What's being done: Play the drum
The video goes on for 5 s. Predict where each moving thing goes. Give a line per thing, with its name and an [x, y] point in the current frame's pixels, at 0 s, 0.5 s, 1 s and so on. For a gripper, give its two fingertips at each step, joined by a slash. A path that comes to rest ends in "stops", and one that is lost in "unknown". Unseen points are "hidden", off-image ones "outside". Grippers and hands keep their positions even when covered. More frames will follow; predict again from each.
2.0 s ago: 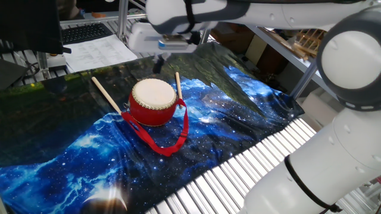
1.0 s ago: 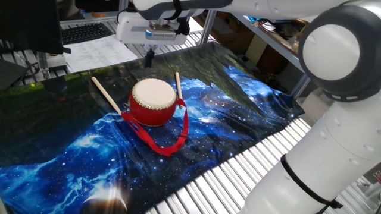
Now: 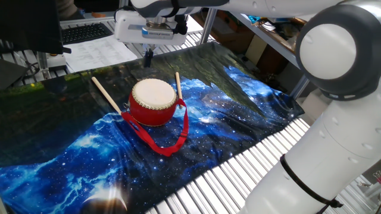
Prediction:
gripper: [147, 67]/[147, 67] [147, 68]/[147, 68] [147, 67]/[147, 67] [142, 71]/[142, 71] [134, 74]/[134, 74] [128, 73]/[128, 73] [123, 72]/[123, 72] [121, 74]/[121, 74] [121, 75]/[121, 75] stops

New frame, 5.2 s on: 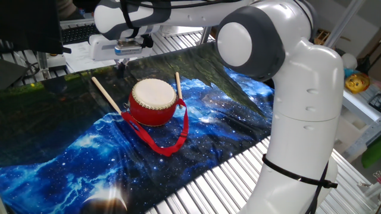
gripper: [121, 78]/[121, 78] [119, 79]/[119, 79] [114, 80]/[114, 80] [110, 80]/[110, 80] [109, 80]/[109, 80] [106, 83]/[106, 83] [105, 86]/[105, 86] [104, 88]/[104, 88] [106, 90]/[106, 90] stops

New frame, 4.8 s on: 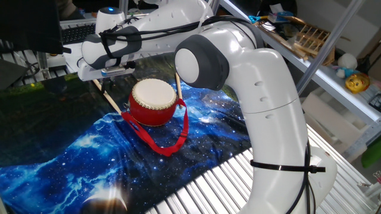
gripper: [106, 92]/[106, 92] [106, 92]/[106, 92] [106, 92]/[106, 92] [114, 91]/[94, 96] stops

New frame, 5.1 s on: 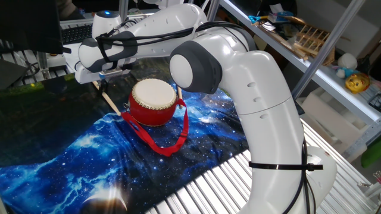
wooden drumstick: [107, 97] [107, 93] [107, 87] [108, 82] [111, 78] [114, 76] [116, 73] [118, 72] [118, 72] [121, 71] [128, 67]
gripper: [109, 92]/[97, 95] [104, 89]/[103, 89] [105, 83]/[103, 83] [107, 78]/[105, 79] [110, 74]/[108, 74] [113, 70]/[112, 70] [116, 68]/[114, 69] [116, 68]/[115, 69] [117, 68]/[115, 68] [119, 67]/[117, 67] [126, 63]/[125, 63]

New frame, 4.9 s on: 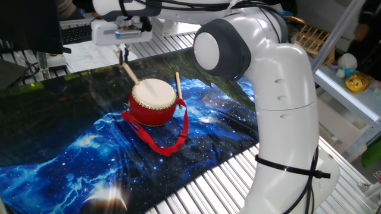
wooden drumstick: [127, 68] [132, 64] [142, 62] [143, 63] [144, 64] [145, 65] [145, 68] [145, 70] stops
gripper: [123, 64]/[122, 65] [132, 61]/[131, 61] [139, 59]/[138, 60] [141, 62]/[140, 62] [142, 61]/[140, 62] [143, 61]/[141, 62] [143, 66]/[142, 66] stops

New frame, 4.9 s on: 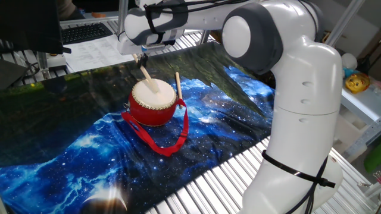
wooden drumstick: [145, 73] [146, 71] [145, 69] [139, 70] [130, 73] [124, 76] [120, 79] [116, 84] [112, 89] [111, 93] [110, 96]
gripper: [142, 67]/[141, 67] [143, 68]/[142, 68] [144, 66]/[142, 67] [138, 66]/[137, 67] [129, 69]/[127, 69] [123, 72]/[121, 72] [119, 75]/[117, 75] [114, 79]/[113, 79] [111, 83]/[109, 83] [109, 87]/[107, 87] [108, 92]/[106, 92]

